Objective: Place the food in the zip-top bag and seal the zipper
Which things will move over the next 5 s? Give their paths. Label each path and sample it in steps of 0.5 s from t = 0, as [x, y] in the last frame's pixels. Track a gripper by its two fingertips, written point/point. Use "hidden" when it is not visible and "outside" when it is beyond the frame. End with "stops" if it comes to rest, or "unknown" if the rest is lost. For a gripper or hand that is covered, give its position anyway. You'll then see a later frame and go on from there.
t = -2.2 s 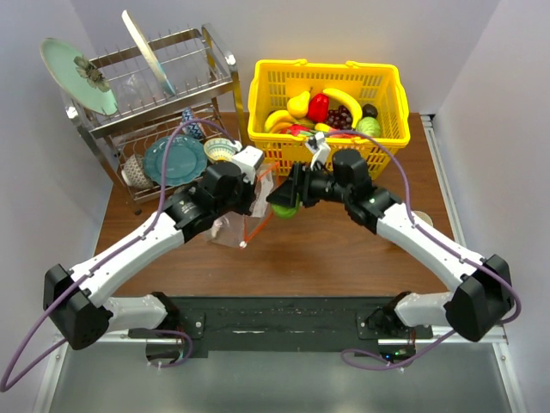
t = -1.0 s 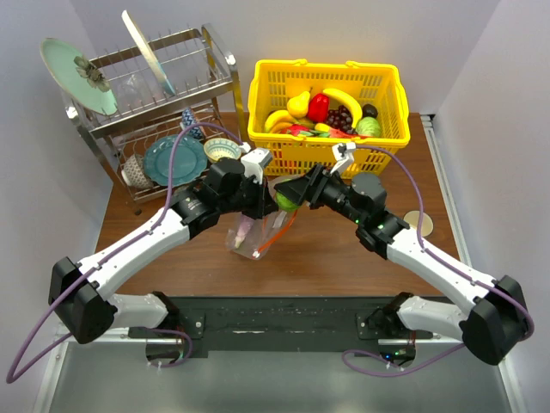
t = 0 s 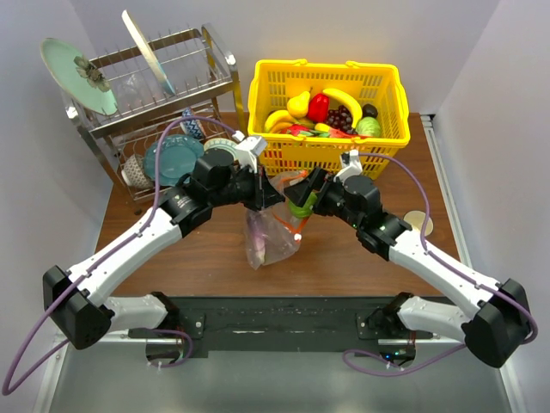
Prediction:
bumpy green fruit: [301, 203] [308, 225] [332, 295] [340, 270] [339, 281] [335, 281] [335, 278] [314, 236] [292, 206] [288, 188] [291, 210]
clear zip-top bag with orange zipper: [275, 220] [279, 217] [278, 208] [256, 191] [256, 192] [260, 194] [263, 193] [268, 202] [266, 204] stops
purple and white eggplant: [258, 242] [266, 239] [270, 240] [255, 219] [255, 220] [257, 222] [259, 222] [260, 224] [255, 222] stops
robot's left gripper: [284, 198]/[284, 198] [283, 201]/[283, 201] [272, 195]/[272, 195] [245, 178]/[245, 178] [246, 179]/[246, 179] [252, 181]/[252, 181] [254, 181]/[254, 181] [264, 188]/[264, 188] [273, 193]/[273, 193] [273, 189]/[273, 189] [274, 185]/[274, 185]
robot's right gripper: [285, 190]/[306, 196] [288, 188]/[310, 194] [312, 205]/[339, 209] [328, 266]/[359, 266] [328, 275]/[350, 275] [323, 268]/[353, 269] [324, 282]/[347, 283] [303, 234]/[323, 233] [275, 200]/[292, 200] [278, 188]/[297, 190] [271, 184]/[297, 185]

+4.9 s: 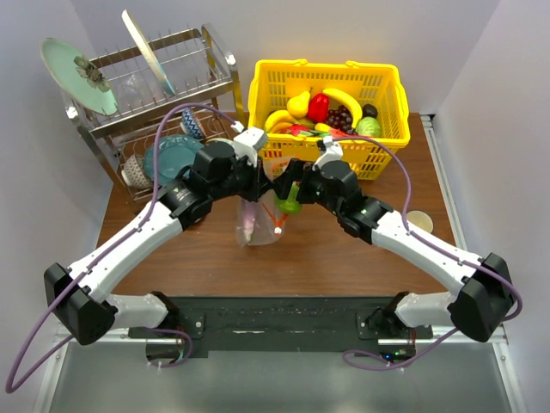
bumpy green fruit: [289, 200] [304, 277] [287, 322] [272, 359] hidden hidden hidden hidden hidden [277, 202] [274, 195]
clear zip-top bag with orange zipper: [261, 206] [279, 206] [264, 194] [251, 185] [252, 188] [253, 191] [254, 193] [254, 195] stops
purple and white eggplant: [249, 222] [281, 231] [266, 214] [252, 201] [250, 205] [248, 209] [248, 210] [249, 212] [249, 214] [248, 215] [241, 210]
robot's left gripper: [274, 185]/[274, 185] [273, 184]/[273, 184] [247, 163]/[247, 163] [237, 172]/[237, 172] [239, 176]/[239, 176] [237, 175]/[237, 175] [240, 176]/[240, 176] [243, 180]/[243, 180] [244, 180]/[244, 180] [248, 183]/[248, 183] [253, 186]/[253, 186]
robot's right gripper: [271, 183]/[297, 185] [280, 196]/[307, 197] [297, 279]/[324, 269] [284, 338]/[307, 317] [246, 383]/[262, 347] [242, 378]/[253, 351] [251, 338]/[268, 312] [267, 289]/[289, 270] [259, 273]/[281, 255] [259, 196]/[286, 188] [258, 173]/[283, 172]

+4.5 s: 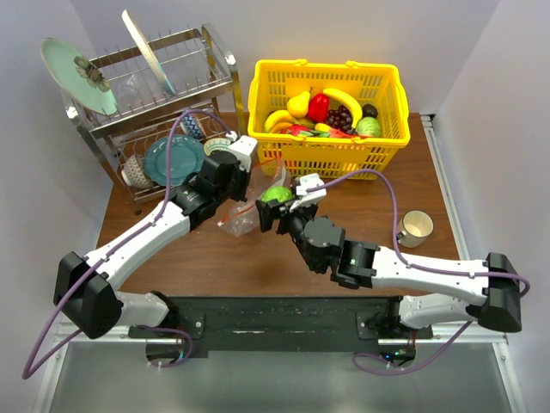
bumpy green fruit: [278, 202] [274, 196] [270, 192] [269, 193] [267, 192] [268, 191] [269, 188] [269, 183] [258, 199] [275, 210] [274, 194]
clear zip-top bag with orange zipper: [255, 196] [252, 198] [250, 200] [249, 199] [248, 198] [248, 198] [250, 197] [252, 191] [237, 188] [250, 175] [254, 184]
purple and white eggplant: [248, 215] [242, 210] [236, 206] [235, 207] [233, 208] [233, 209] [235, 208] [238, 205] [224, 206] [245, 204] [253, 208]
robot's left gripper: [248, 182]/[248, 182] [253, 186]/[253, 186] [254, 184]/[254, 184] [260, 178]/[260, 178] [260, 183]/[260, 183] [262, 188]/[262, 188] [265, 185]/[265, 185] [266, 175]/[266, 175] [248, 161]/[248, 161] [244, 157]/[244, 157] [249, 165]/[249, 165]
robot's right gripper: [258, 200]/[286, 192] [258, 173]/[283, 172] [257, 189]/[279, 190] [248, 189]/[268, 193] [257, 178]/[267, 192] [257, 179]/[263, 197] [259, 174]/[261, 194] [260, 165]/[271, 181] [244, 199]/[264, 205] [267, 208]/[291, 207] [263, 203]/[284, 187]

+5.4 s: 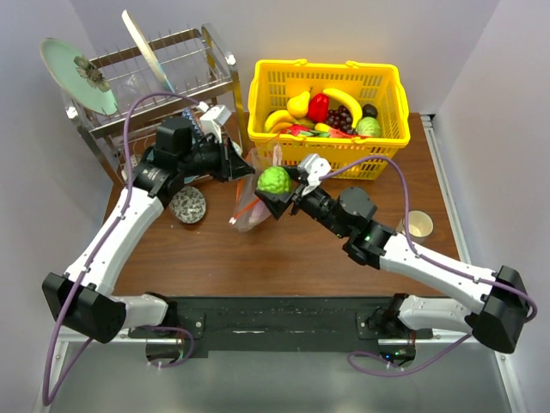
bumpy green fruit: [274, 182] [272, 177] [266, 197] [268, 220] [312, 261] [345, 283] [351, 274] [347, 284] [347, 286] [349, 295] [347, 299]
clear zip-top bag with orange zipper: [257, 191] [260, 206] [258, 210] [256, 214] [257, 210] [258, 207] [259, 203] [256, 204] [254, 200] [225, 171] [234, 190]
purple and white eggplant: [259, 212] [267, 225] [264, 228] [261, 229] [262, 225] [264, 219] [266, 213] [260, 219] [256, 218] [227, 182] [223, 200]
robot's left gripper: [255, 170]/[255, 170] [261, 186]/[261, 186] [254, 206]/[254, 206] [252, 194]/[252, 194] [253, 192]/[253, 192] [249, 189]/[249, 189] [246, 187]/[246, 187] [246, 188]/[246, 188] [246, 189]/[246, 189] [214, 156]/[214, 156] [229, 180]/[229, 180]
robot's right gripper: [257, 189]/[276, 167] [252, 183]/[268, 160] [251, 211]/[263, 192] [247, 225]/[255, 203] [242, 213]/[256, 187] [284, 216]/[309, 206] [304, 249]/[329, 251] [258, 205]/[273, 209] [261, 198]/[262, 198] [243, 170]/[243, 170] [286, 208]/[286, 208]

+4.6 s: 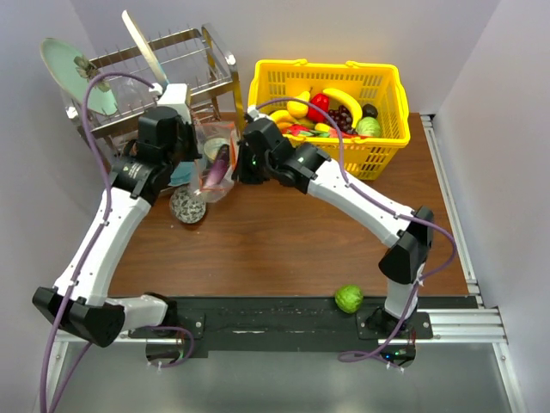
bumpy green fruit: [349, 299] [346, 299] [345, 299] [346, 300] [349, 300] [335, 280] [296, 213] [254, 224] [235, 229] stops
clear zip-top bag with orange zipper: [214, 161] [241, 202] [256, 224] [257, 224] [258, 224] [258, 225] [256, 225] [257, 220] [255, 210] [252, 214] [253, 217]
purple and white eggplant: [217, 169] [225, 212] [229, 236] [228, 236] [228, 236] [228, 236] [229, 234] [228, 229] [226, 224] [220, 225] [219, 227]
robot's left gripper: [197, 141]/[197, 141] [241, 200]/[241, 200] [259, 197]/[259, 197] [265, 204]/[265, 204] [268, 205]/[268, 205] [270, 208]/[270, 208] [269, 208]/[269, 208] [272, 197]/[272, 197] [257, 187]/[257, 187] [255, 195]/[255, 195] [260, 201]/[260, 201]
robot's right gripper: [235, 176]/[236, 176] [296, 225]/[297, 225] [300, 227]/[324, 227] [328, 277]/[358, 276] [337, 301]/[365, 302] [323, 283]/[344, 282] [284, 214]/[304, 215] [272, 205]/[301, 208] [299, 129]/[333, 134] [331, 108]/[361, 115] [353, 123]/[382, 126]

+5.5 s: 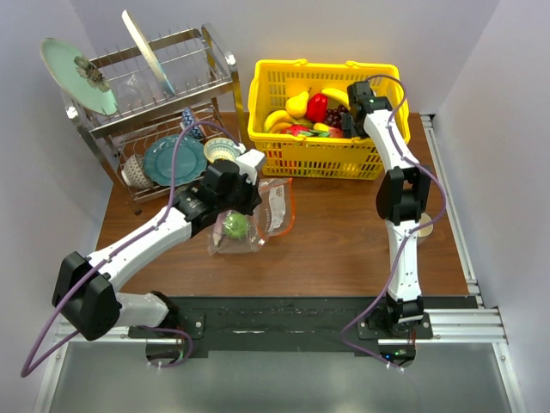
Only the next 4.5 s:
robot's right gripper: [355, 149]/[380, 147] [361, 141]/[362, 141] [347, 122]/[367, 124] [341, 140]/[368, 137] [339, 145]/[365, 139] [340, 159]/[351, 153] [340, 143]/[341, 143] [330, 113]/[359, 105] [322, 136]/[348, 129] [334, 125]/[349, 122]

